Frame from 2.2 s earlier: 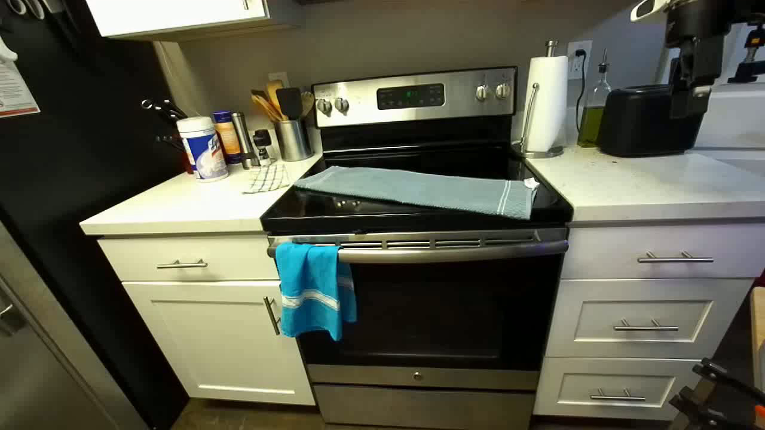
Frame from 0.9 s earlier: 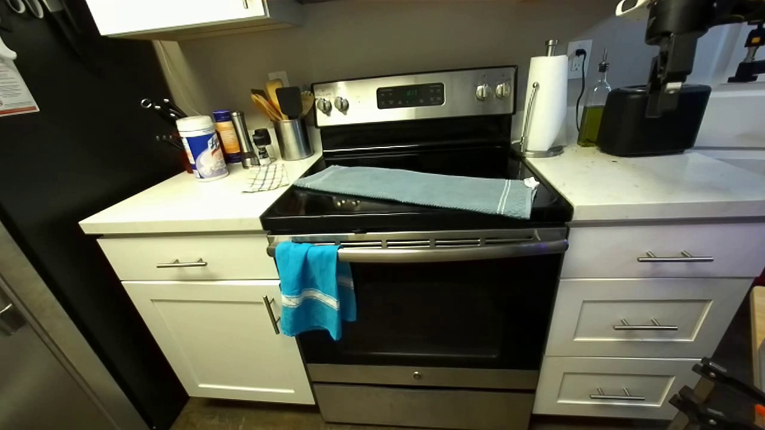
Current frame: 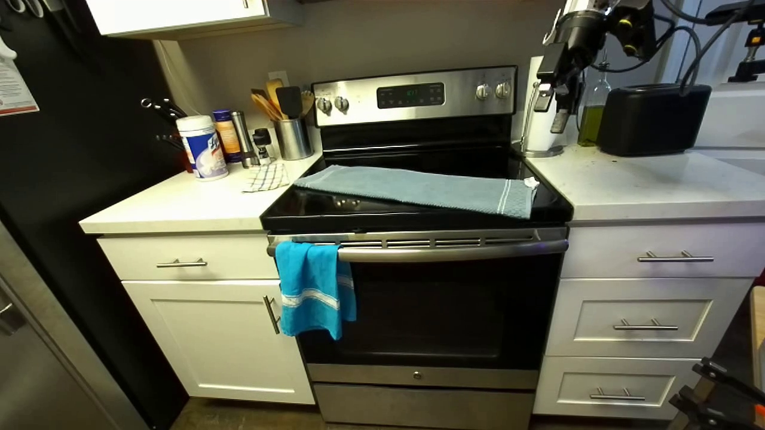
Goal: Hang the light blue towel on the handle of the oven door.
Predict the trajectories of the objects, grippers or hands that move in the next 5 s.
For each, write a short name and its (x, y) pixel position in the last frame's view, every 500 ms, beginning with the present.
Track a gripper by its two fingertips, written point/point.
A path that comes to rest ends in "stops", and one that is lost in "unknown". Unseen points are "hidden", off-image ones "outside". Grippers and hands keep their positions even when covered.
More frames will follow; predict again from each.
gripper: (557, 133)/(541, 115) (545, 141)/(514, 125) (532, 151)/(494, 135) (531, 168)/(494, 155) (546, 171)/(507, 165) (546, 171)/(507, 165) (543, 174)/(504, 168) (535, 181)/(498, 173) (535, 188)/(499, 182) (534, 194)/(498, 186) (536, 203)/(502, 192)

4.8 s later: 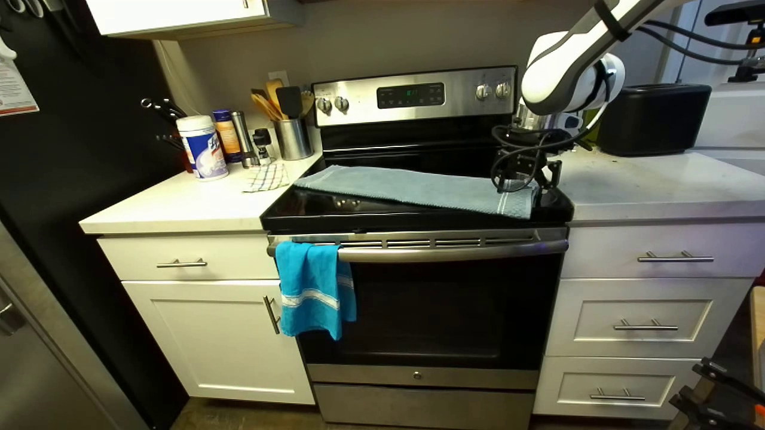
light blue towel: (421, 190) (421, 190) (421, 189) (421, 189) (418, 186) (416, 183) (414, 180) (431, 171) (448, 161) (462, 144) (466, 134)
gripper: (536, 202)/(502, 192) (534, 201)/(500, 189) (530, 200)/(496, 187) (519, 201)/(497, 192) (507, 198)/(502, 196) (498, 186)/(496, 185) (506, 161)/(504, 160) (515, 142)/(512, 141) (519, 129)/(516, 128) (523, 99)/(520, 98) (520, 82)/(517, 81)

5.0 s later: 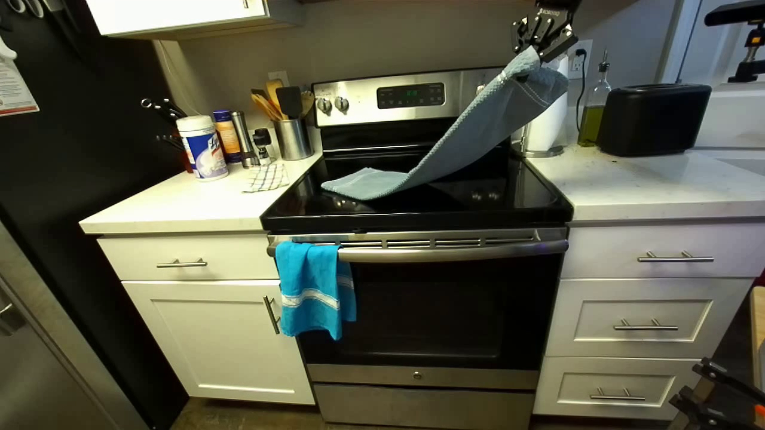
light blue towel: (466, 134) (479, 122) (489, 112) (499, 101) (503, 94) (495, 89) (491, 88) (489, 86) (498, 83) (521, 91) (534, 105)
gripper: (520, 82)/(517, 81) (534, 57)/(531, 56) (538, 41)/(535, 40) (551, 10)/(548, 9) outside outside outside outside outside outside outside

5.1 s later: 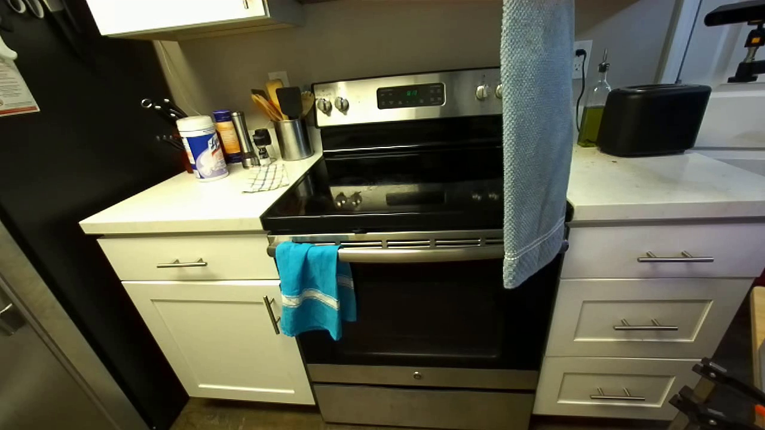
light blue towel: (537, 109) (499, 104) (494, 104) (495, 104) (492, 104) (492, 104) (493, 110) (481, 130) (467, 153) (459, 174) (451, 195)
gripper: outside outside outside outside outside outside outside outside (480, 37)/(480, 37) (466, 73)/(466, 72) (459, 106)/(459, 106)

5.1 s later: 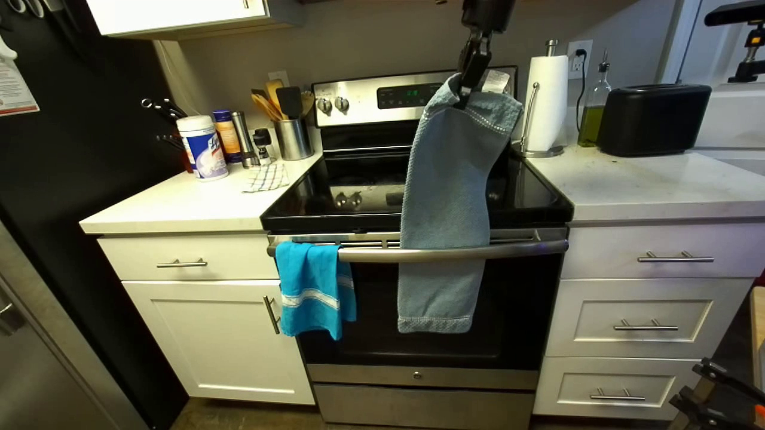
light blue towel: (449, 198) (449, 213) (449, 228) (450, 247) (451, 264) (450, 275) (449, 283) (448, 287) (447, 291) (446, 296) (445, 300)
gripper: (459, 109)/(458, 109) (461, 131)/(460, 130) (465, 160)/(463, 160) (465, 203)/(462, 203) (479, 234)/(476, 234) (480, 259)/(477, 258) (473, 278)/(471, 278) (466, 290)/(463, 290) (453, 302)/(451, 301) (469, 338)/(467, 336) (484, 358)/(481, 357)

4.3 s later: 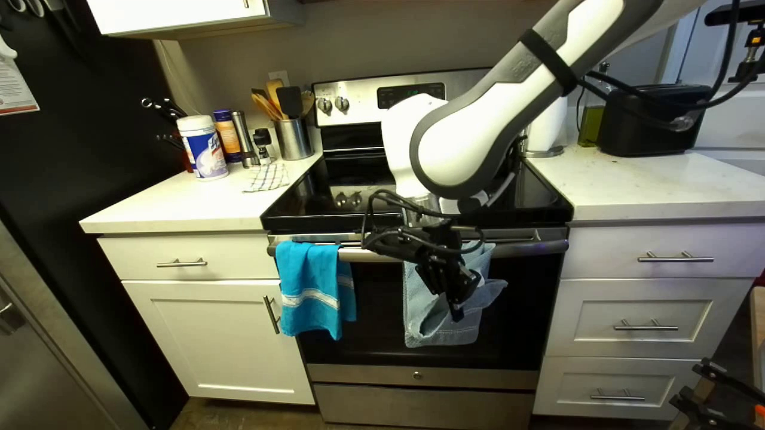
gripper: (458, 318)/(455, 316) (481, 356)/(478, 355) (481, 354)/(478, 352) (484, 348)/(481, 346) (492, 353)/(481, 346) (501, 356)/(472, 337) (517, 351)/(478, 326) (544, 341)/(499, 316) (557, 327)/(509, 302) (551, 312)/(503, 287) (527, 301)/(480, 273)

